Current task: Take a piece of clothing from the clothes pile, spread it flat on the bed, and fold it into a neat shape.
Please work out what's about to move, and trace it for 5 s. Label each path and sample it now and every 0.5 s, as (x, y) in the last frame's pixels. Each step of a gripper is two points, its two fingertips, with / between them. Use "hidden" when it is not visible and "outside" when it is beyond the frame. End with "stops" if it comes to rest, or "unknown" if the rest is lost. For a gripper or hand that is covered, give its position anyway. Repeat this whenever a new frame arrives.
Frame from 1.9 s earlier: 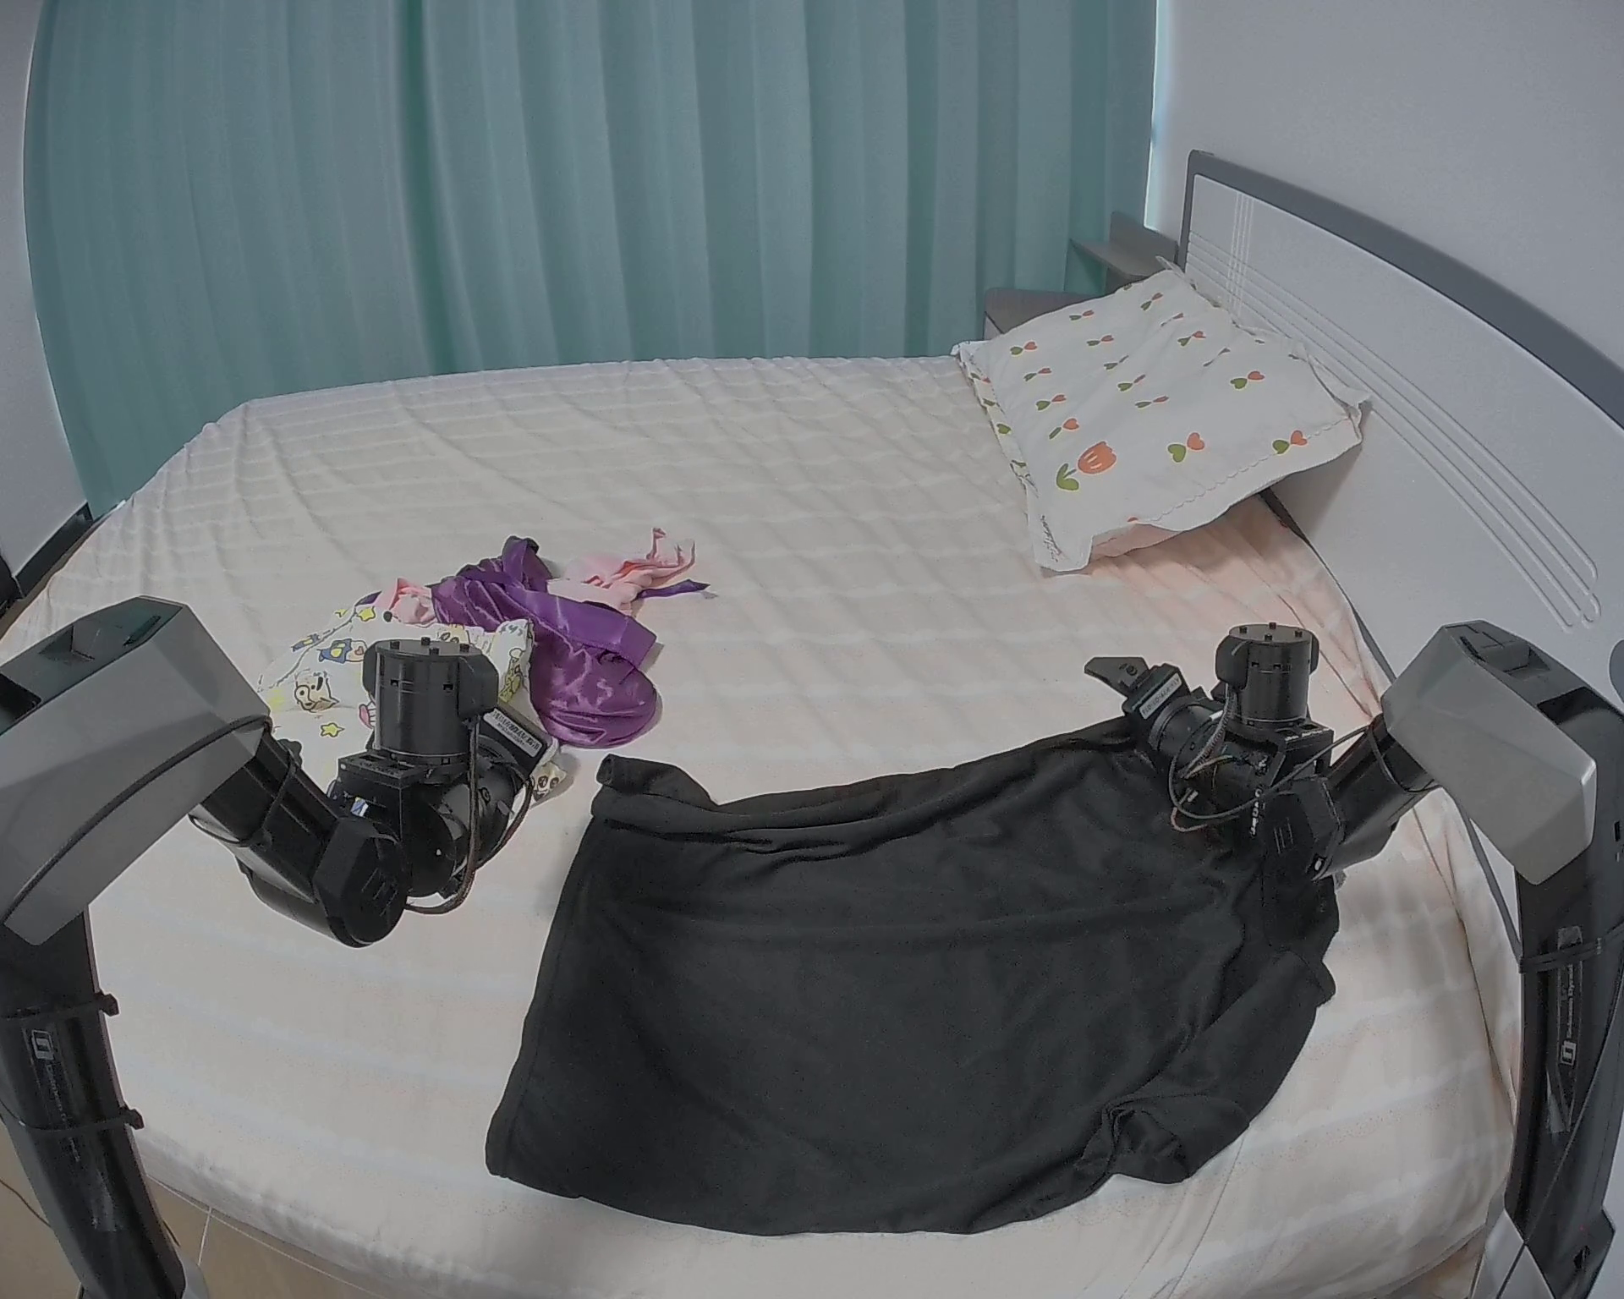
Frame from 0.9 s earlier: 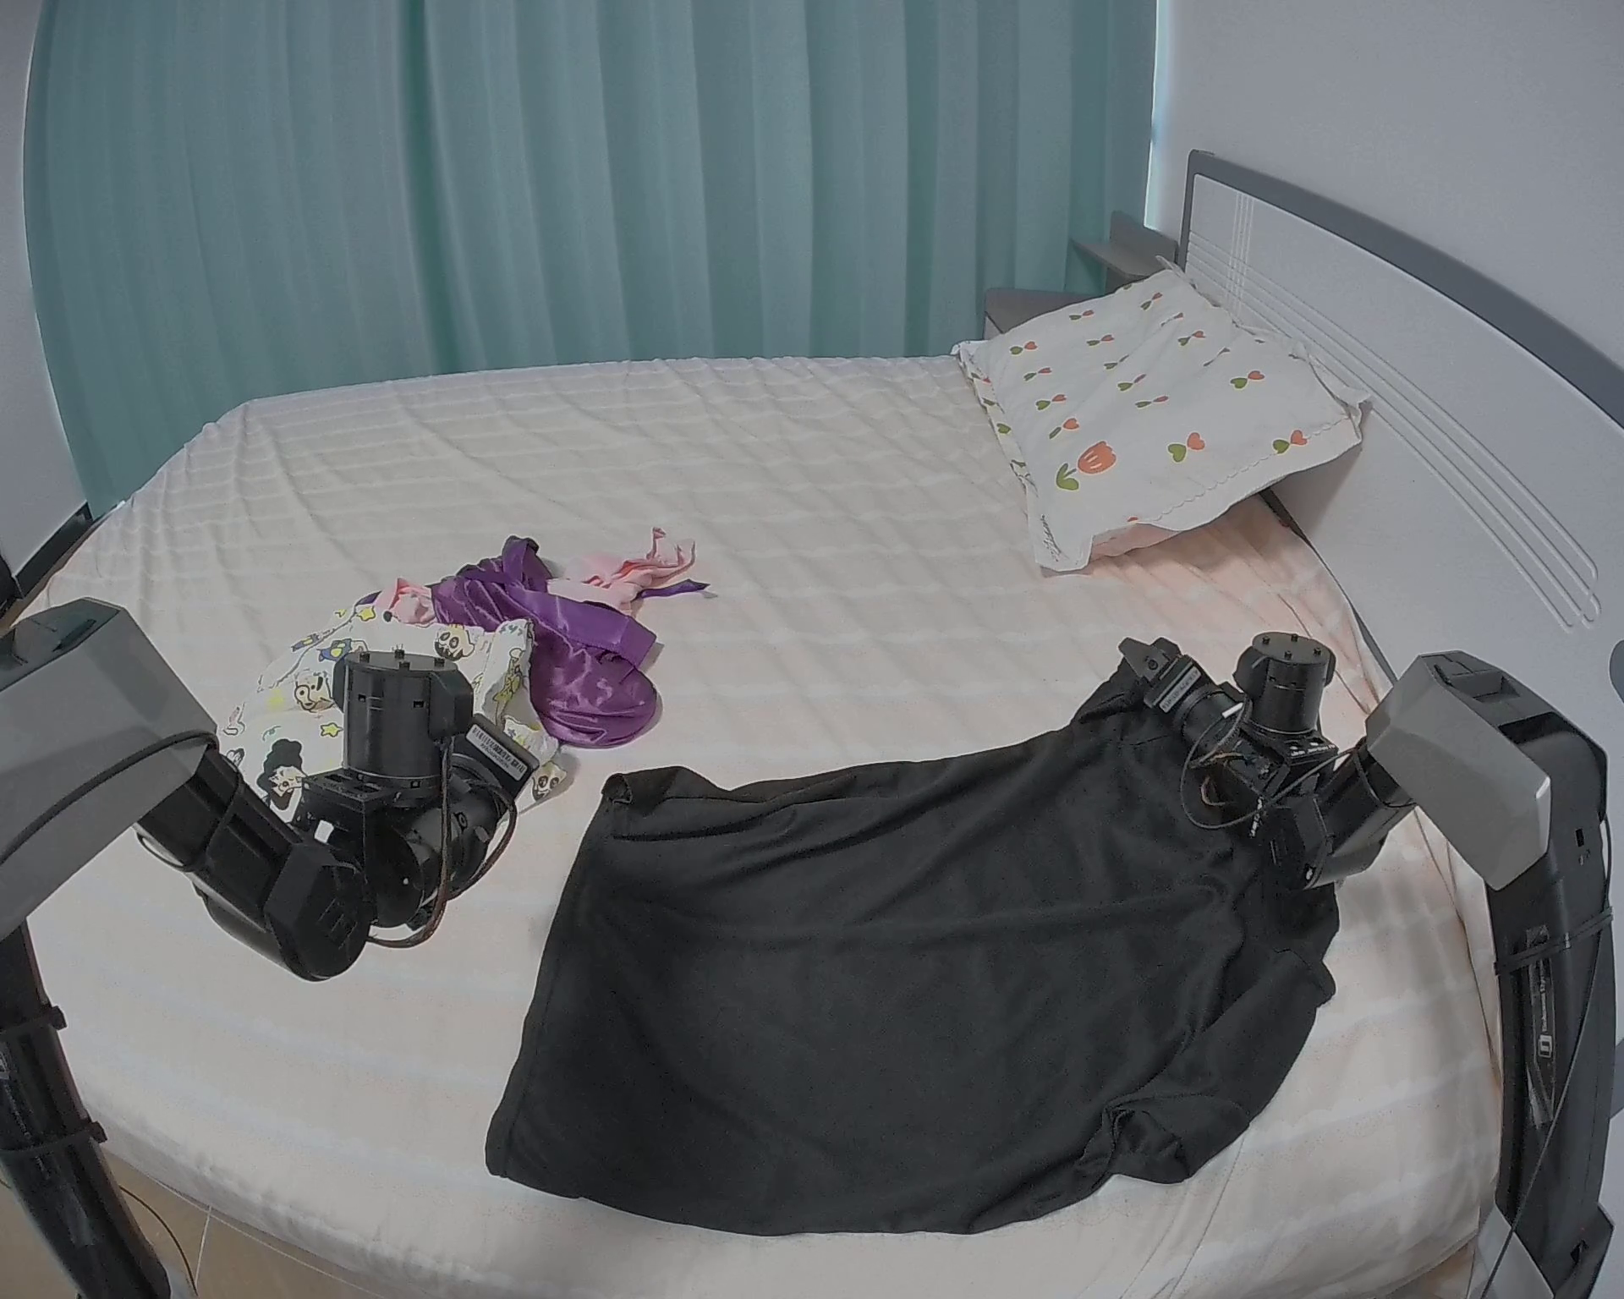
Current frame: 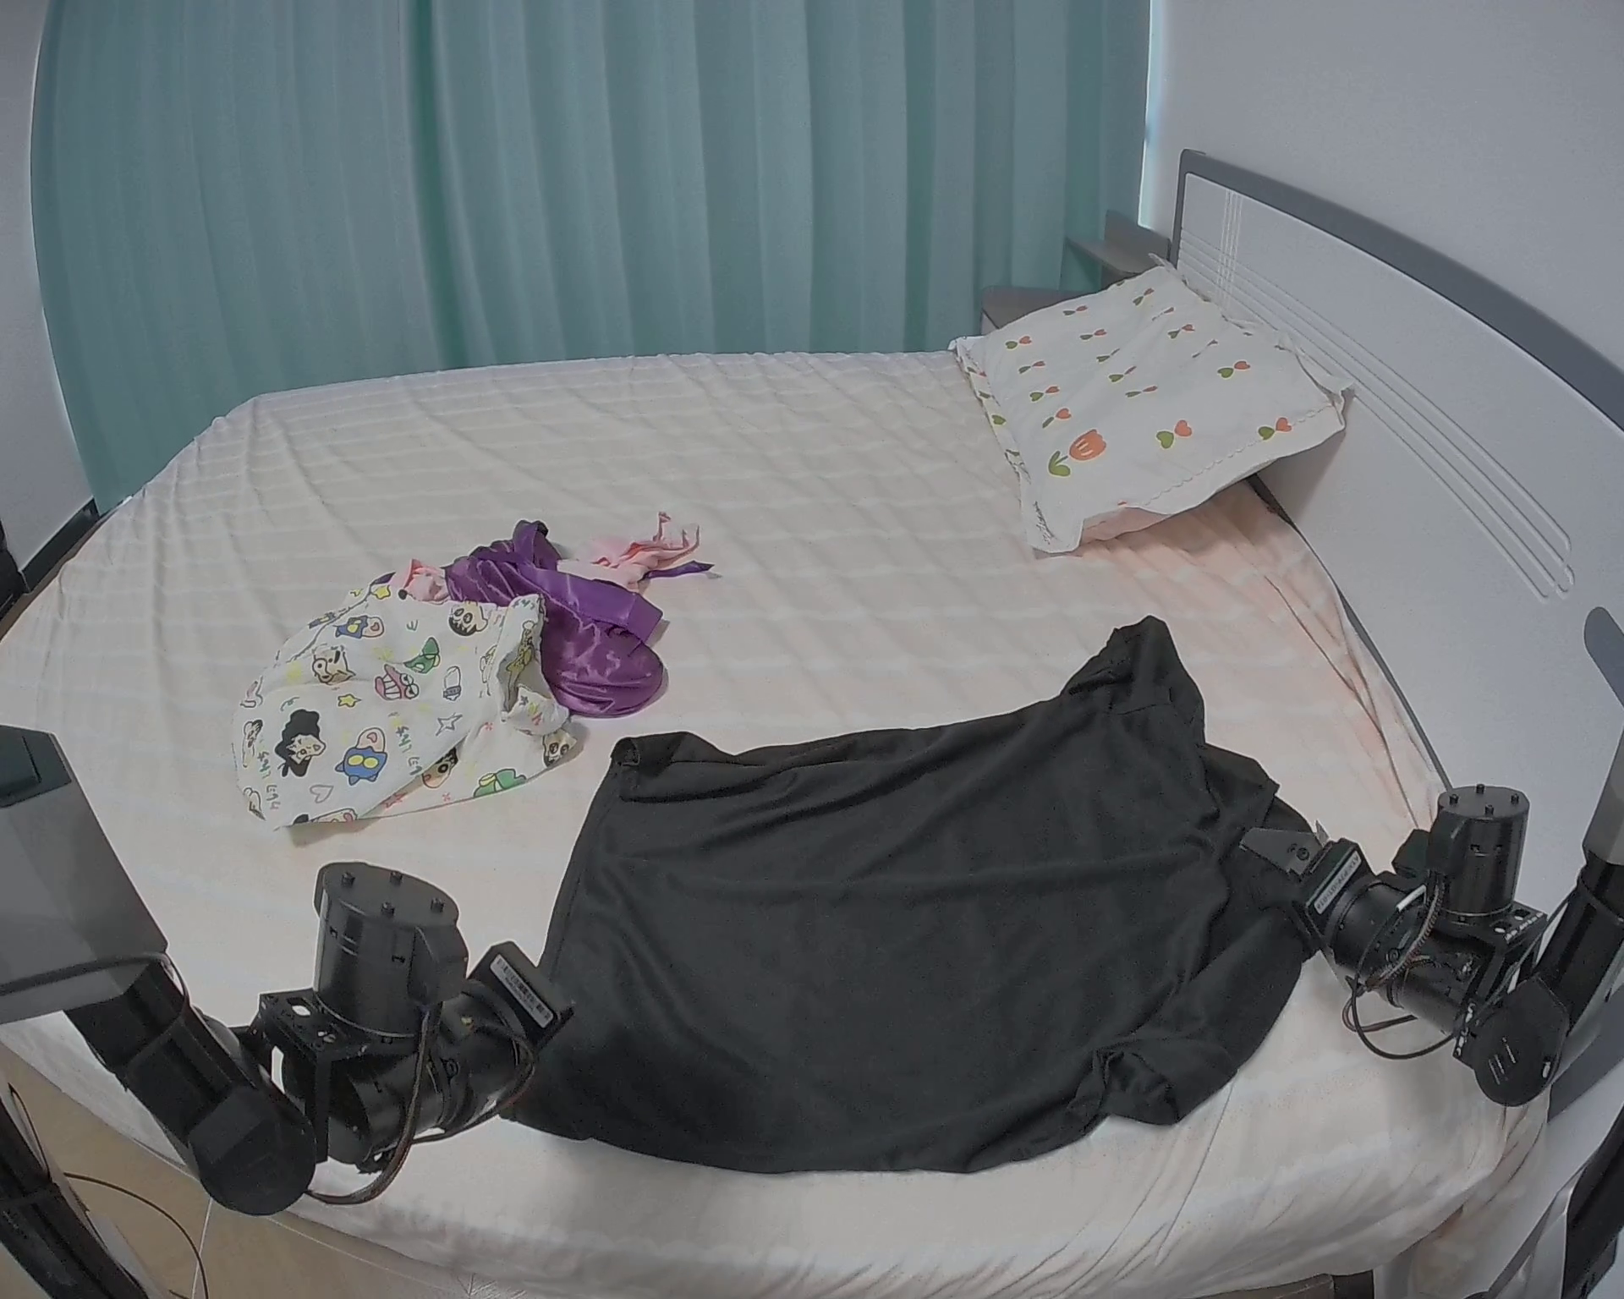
black T-shirt: (919, 921) (917, 877) (916, 873) (916, 873) (916, 873) (931, 855) (933, 855) (939, 858) (946, 873) (946, 888) (948, 904)
robot's left gripper: (561, 1000)/(565, 994) (542, 1068)/(546, 1064) (508, 1074)/(566, 1006) (523, 1054)/(583, 970) (527, 1007)/(530, 1002) (485, 951)/(487, 946) (483, 951)/(486, 945) (475, 957)/(477, 952) (461, 976)/(464, 971) (430, 1037)/(435, 1032) (428, 1019)/(432, 1014)
robot's right gripper: (1250, 837)/(1302, 917) (1241, 891)/(1296, 967) (1232, 901)/(1288, 974) (1224, 919)/(1282, 990) (1203, 941)/(1264, 1009) (1141, 968)/(1196, 1020) (1192, 1005)/(1196, 1008) (1272, 1033)/(1276, 1036) (1323, 1081)/(1327, 1083) (1347, 1068)/(1351, 1070) (1370, 1086)/(1374, 1088)

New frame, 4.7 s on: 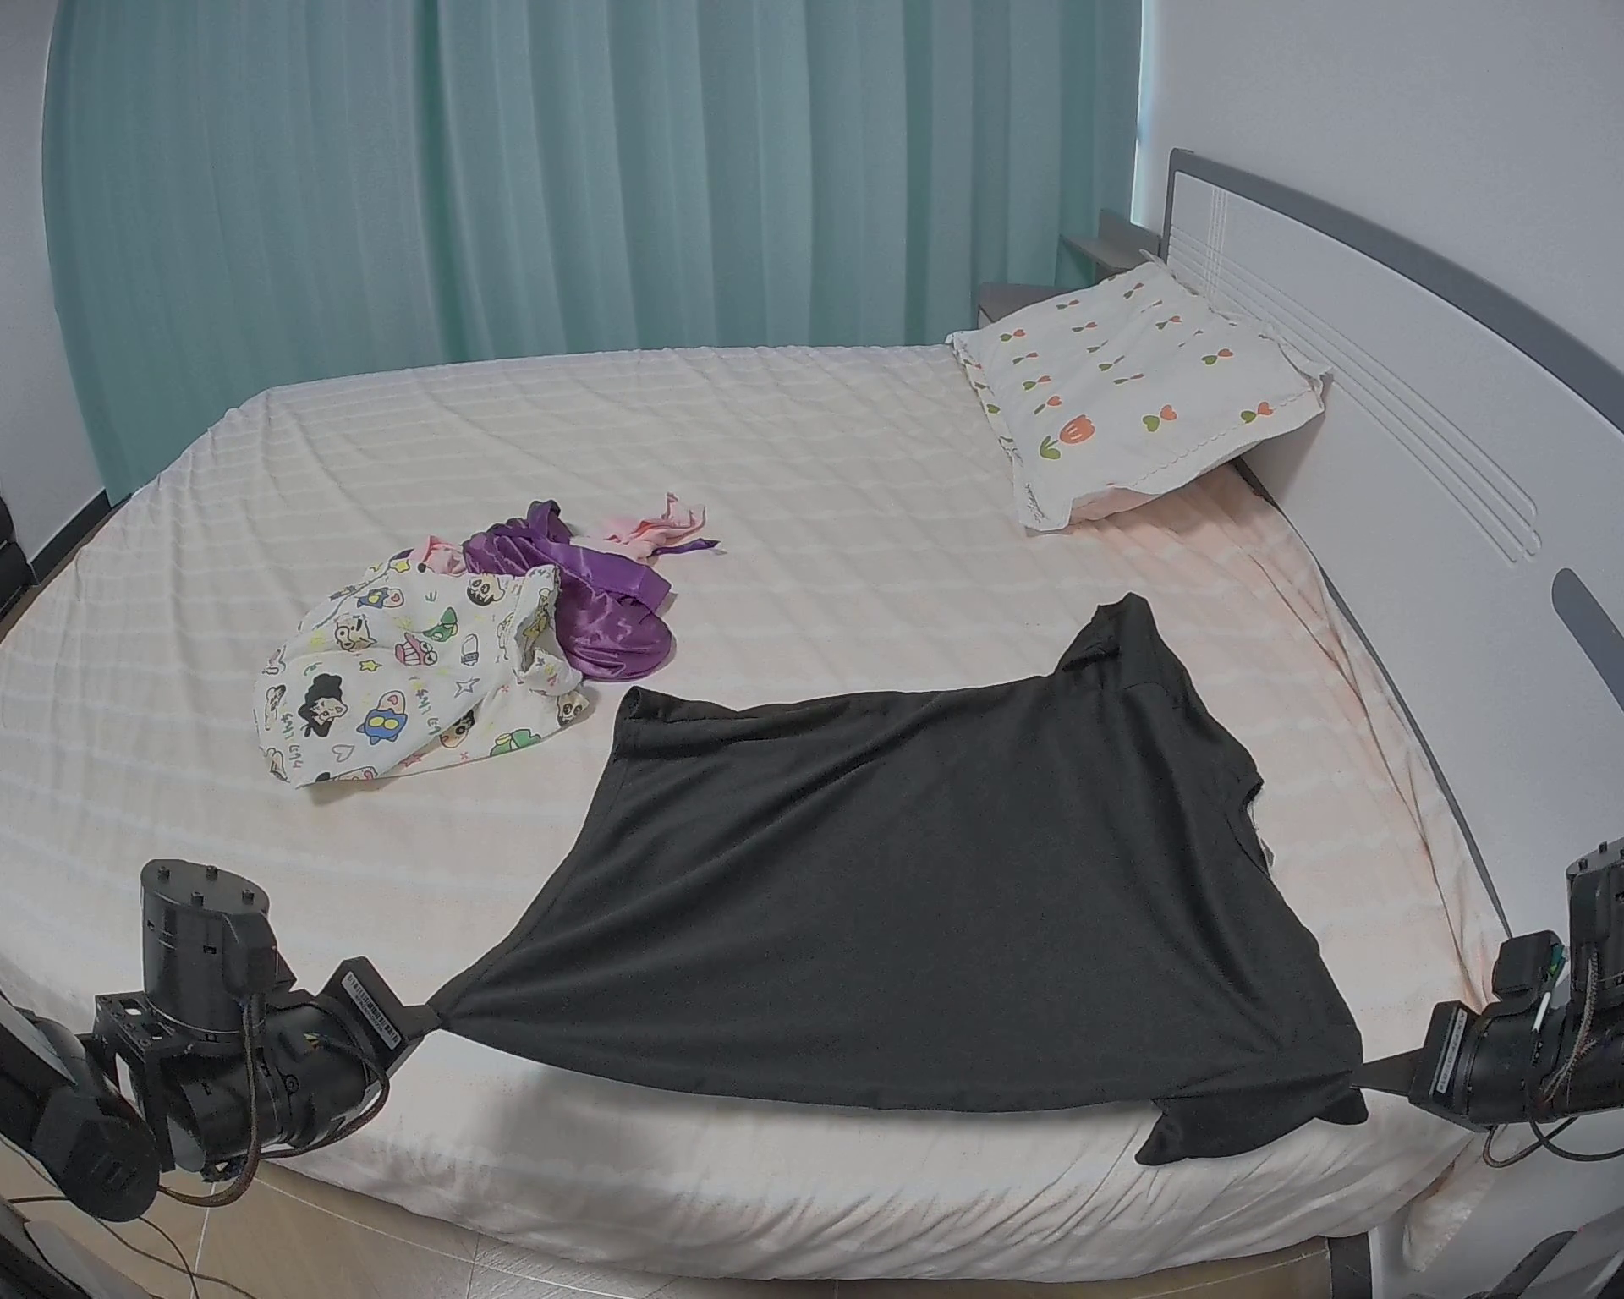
black T-shirt: (946, 893) (949, 911) (949, 920) (949, 929) (949, 939) (949, 939) (949, 939) (962, 936) (962, 936) (969, 936) (1007, 932)
robot's left gripper: (431, 1024)/(436, 1019) (426, 1043)/(431, 1038) (426, 1109)/(466, 1082) (413, 1106)/(506, 1038) (428, 1100)/(516, 1027) (432, 1105)/(518, 1031) (431, 1108)/(517, 1035) (432, 1112)/(519, 1040) (432, 1108)/(518, 1035) (433, 1079)/(509, 994) (434, 1067)/(505, 977)
robot's right gripper: (1357, 1070)/(1361, 1072) (1371, 1089)/(1376, 1091) (1325, 1119)/(1347, 1122) (1290, 1001)/(1373, 1035) (1272, 850)/(1334, 924) (1264, 863)/(1291, 901) (1297, 854)/(1300, 858) (1355, 824)/(1358, 827) (1349, 814)/(1381, 847) (1305, 801)/(1370, 867) (1291, 785)/(1356, 854)

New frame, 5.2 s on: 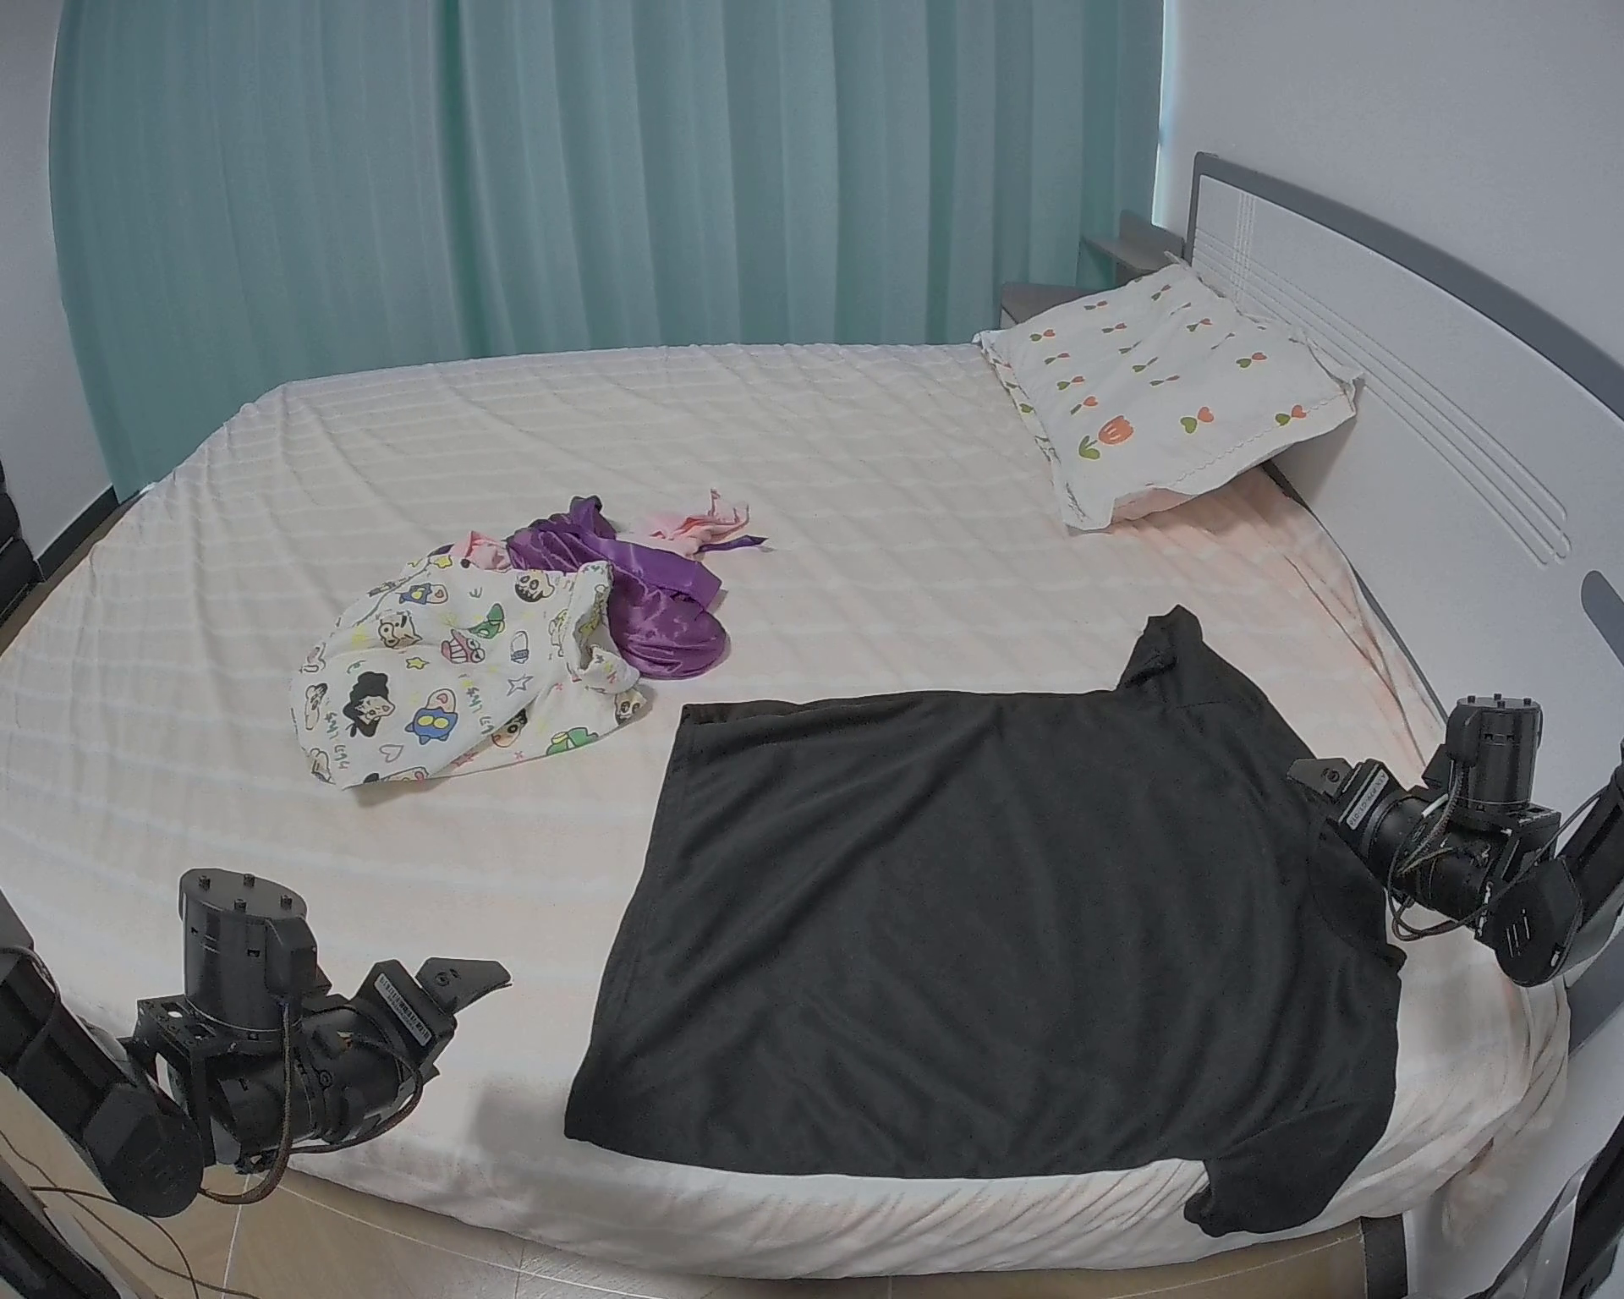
black T-shirt: (1023, 931) (1043, 964) (1064, 997) (1076, 1017) (1076, 1017) (1068, 1014) (1051, 1009) (1040, 1008) (1033, 1007) (1032, 981) (1029, 916)
robot's left gripper: (434, 1066)/(505, 976) (452, 1041)/(520, 948) (509, 962)/(580, 867) (652, 829)/(733, 745) (713, 820)/(808, 766) (722, 776)/(729, 771) (642, 748)/(646, 745) (607, 756)/(632, 736) (568, 780)/(652, 715) (573, 838)/(664, 759) (589, 1031)/(690, 957)
robot's right gripper: (1296, 770)/(1360, 842) (1291, 761)/(1356, 834) (1281, 769)/(1347, 840) (1271, 777)/(1338, 847) (1267, 782)/(1335, 851) (1262, 784)/(1331, 853) (1261, 788)/(1330, 856) (1260, 791)/(1329, 859) (1259, 792)/(1329, 860) (1265, 790)/(1333, 859) (1312, 820)/(1377, 890)

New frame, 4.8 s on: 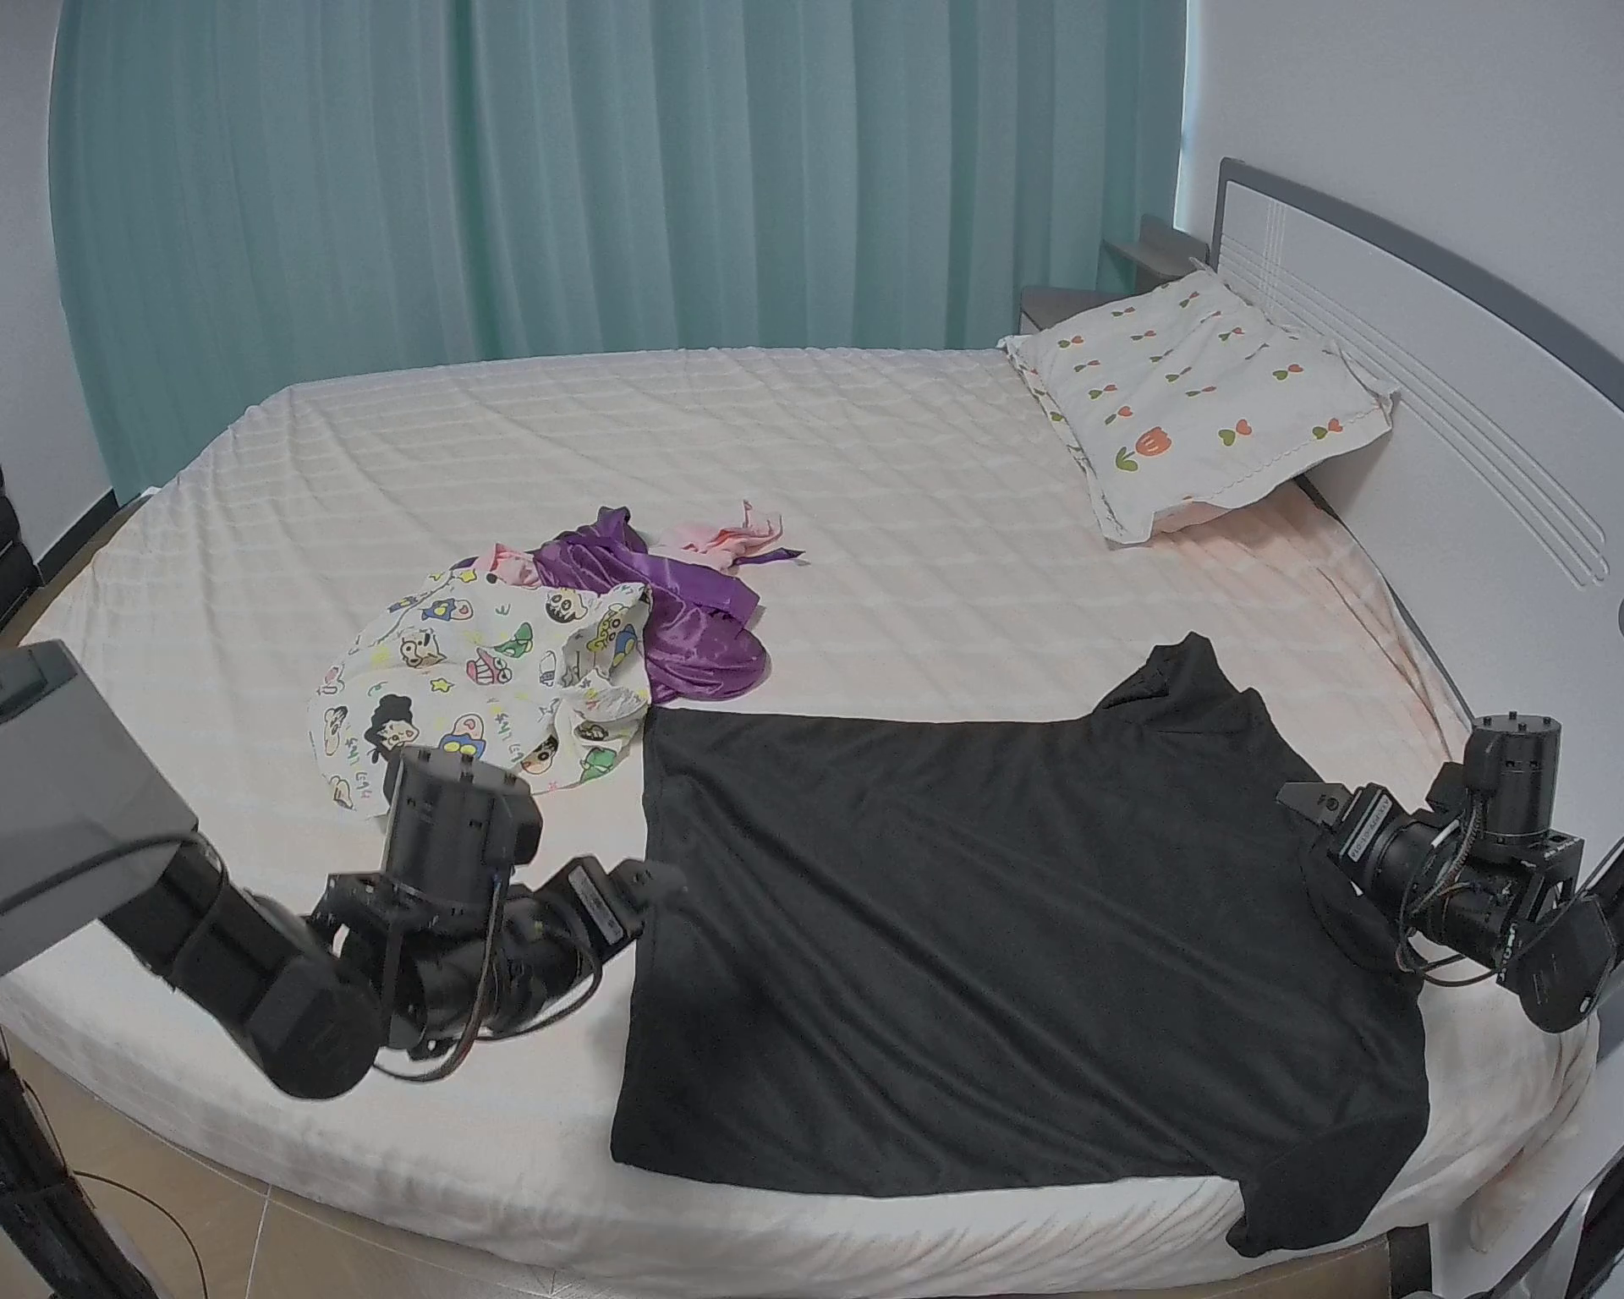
black T-shirt: (1030, 941) (1028, 878) (1028, 874) (1028, 870) (1007, 883) (1002, 883) (1003, 872) (1005, 845) stops
robot's left gripper: (582, 957)/(681, 879) (588, 1097)/(694, 1035) (636, 1077)/(738, 1014) (667, 1063)/(676, 1057) (582, 1085)/(588, 1082) (566, 1074)/(570, 1070) (551, 1043)/(556, 1038) (521, 979)/(525, 974) (531, 989)/(535, 984) (530, 1001)/(533, 996) (529, 1005)/(533, 1001)
robot's right gripper: (1287, 792)/(1354, 862) (1330, 853)/(1390, 928) (1334, 853)/(1393, 928) (1340, 855)/(1400, 929) (1356, 897)/(1420, 956) (1330, 968)/(1396, 1016) (1356, 945)/(1359, 948) (1338, 874)/(1342, 877) (1339, 858)/(1394, 914) (1292, 1005)/(1351, 1061) (1240, 1038)/(1304, 1090)

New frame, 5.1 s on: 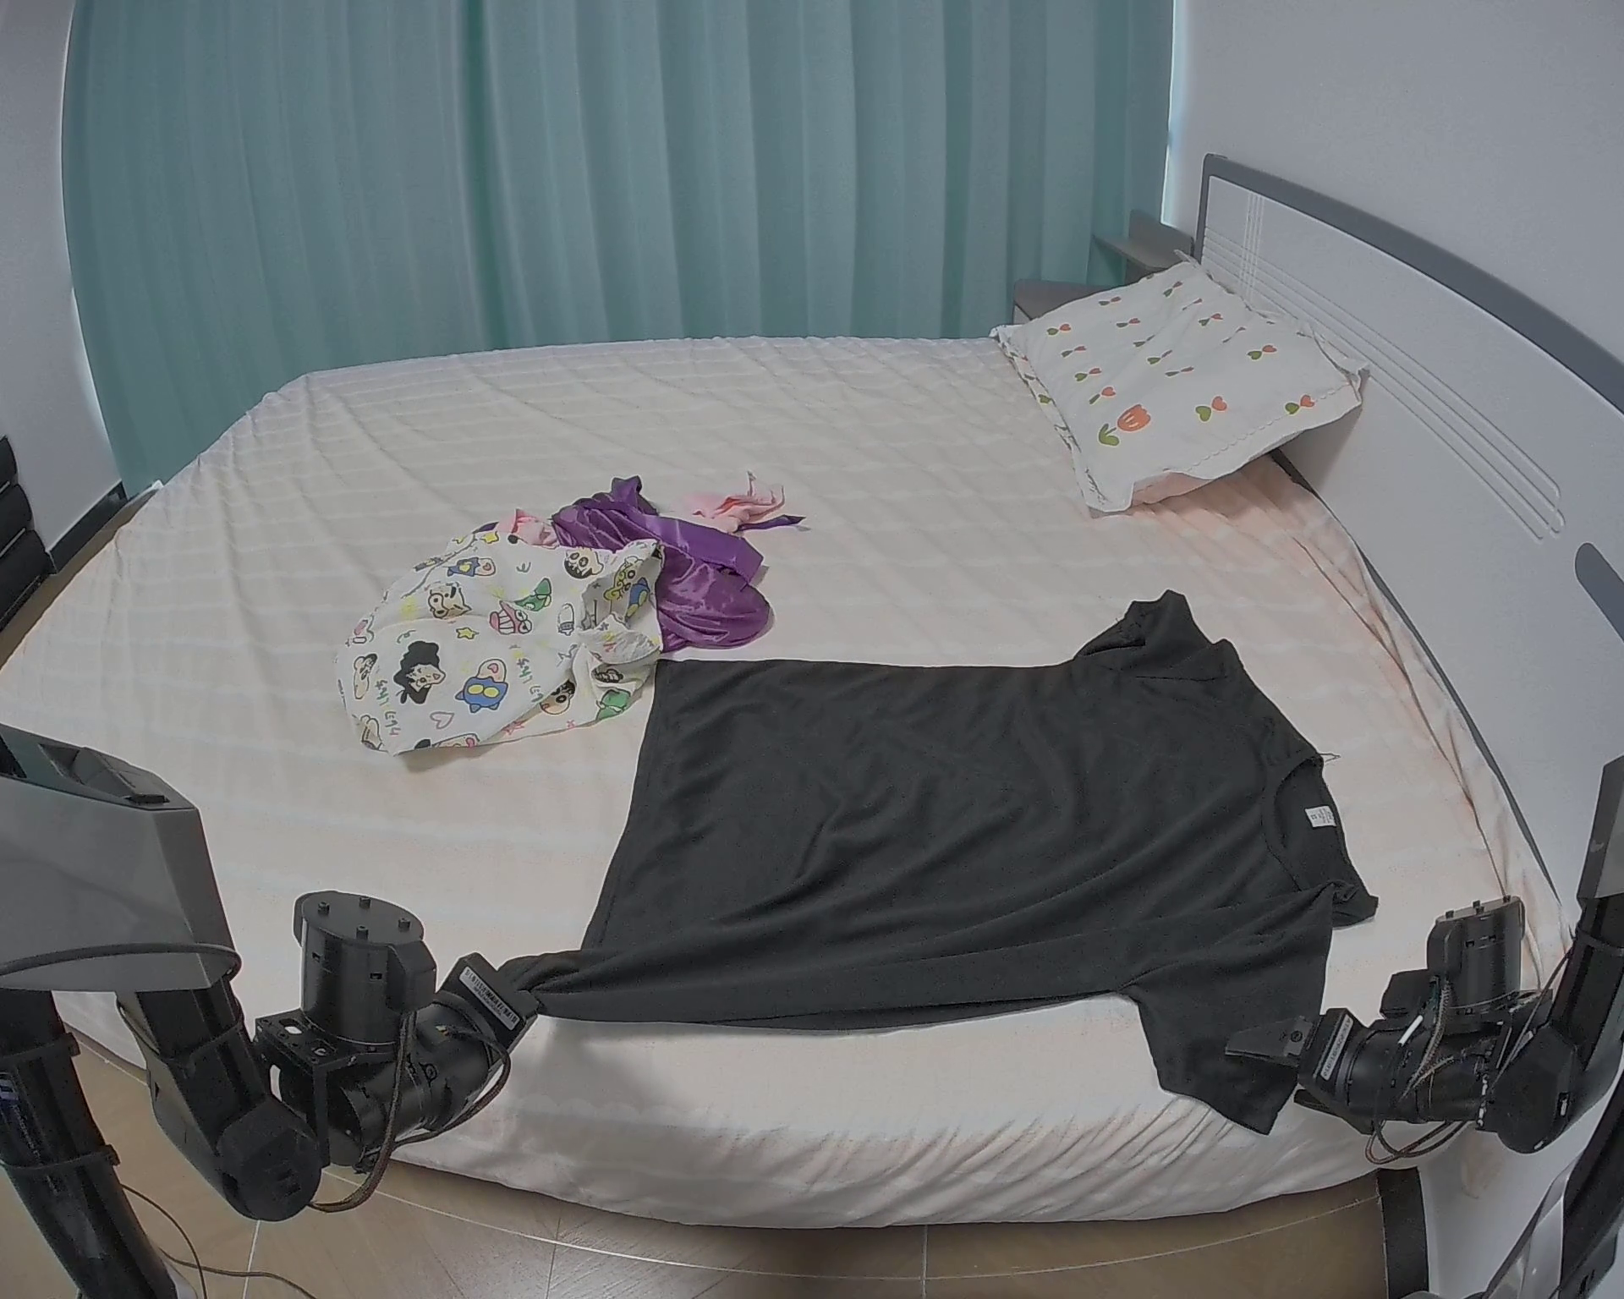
black T-shirt: (1005, 845) (1005, 845) (1007, 855) (1006, 874) (1002, 894) (998, 910) (995, 920) (993, 924) (1002, 875) (1009, 847) (1010, 838)
robot's left gripper: (529, 1006)/(533, 1001) (531, 1006)/(534, 1002) (534, 1009)/(538, 1004) (554, 1050)/(558, 1045) (568, 1106)/(573, 1102) (570, 1137)/(575, 1133) (551, 1166)/(557, 1163) (547, 1153)/(553, 1151) (545, 1004)/(550, 999) (544, 971)/(549, 966) (567, 896)/(571, 891)
robot's right gripper: (1235, 1041)/(1299, 1092) (1241, 1062)/(1278, 1091) (1281, 1098)/(1285, 1101) (1341, 1106)/(1345, 1108) (1367, 1126)/(1372, 1127) (1372, 1168)/(1377, 1168) (1378, 1195)/(1383, 1194) (1388, 1156)/(1393, 1155) (1420, 959)/(1424, 960) (1419, 891)/(1423, 893) (1393, 770)/(1397, 772)

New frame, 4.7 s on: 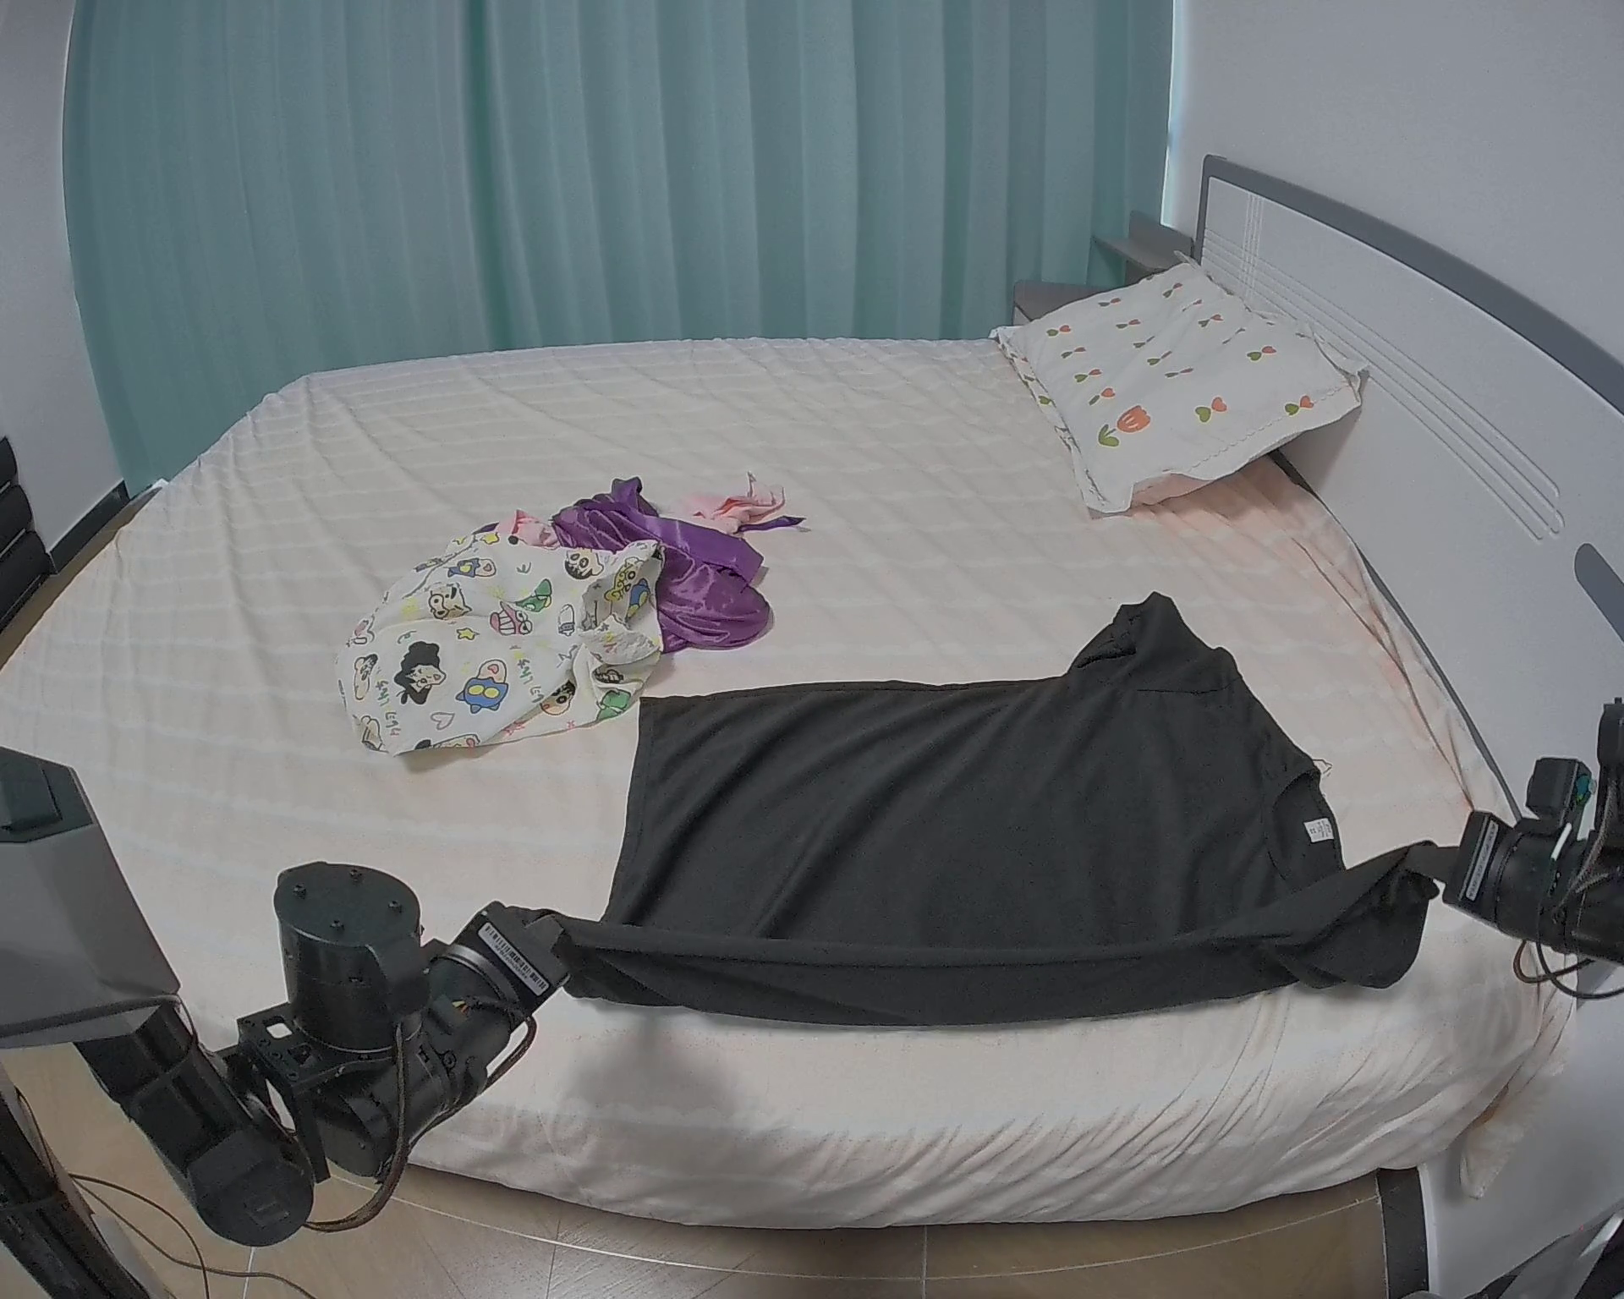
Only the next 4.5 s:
black T-shirt: (1010, 847) (1010, 832) (1005, 825) (1005, 825) (1002, 827) (1002, 827) (1005, 855) (1012, 916) stops
robot's left gripper: (549, 933)/(554, 928) (579, 873)/(584, 868) (591, 845)/(594, 840) (587, 859)/(630, 805) (521, 907)/(587, 820) (495, 957)/(565, 870) (508, 953)/(575, 865) (559, 920)/(640, 847) (579, 935)/(675, 895) (591, 949)/(675, 914)
robot's right gripper: (1413, 856)/(1416, 859) (1373, 754)/(1377, 756) (1338, 728)/(1342, 731) (1326, 767)/(1330, 769) (1335, 868)/(1343, 873) (1317, 847)/(1389, 897) (1326, 838)/(1393, 895) (1328, 851)/(1394, 905) (1320, 874)/(1390, 921) (1317, 879)/(1387, 926)

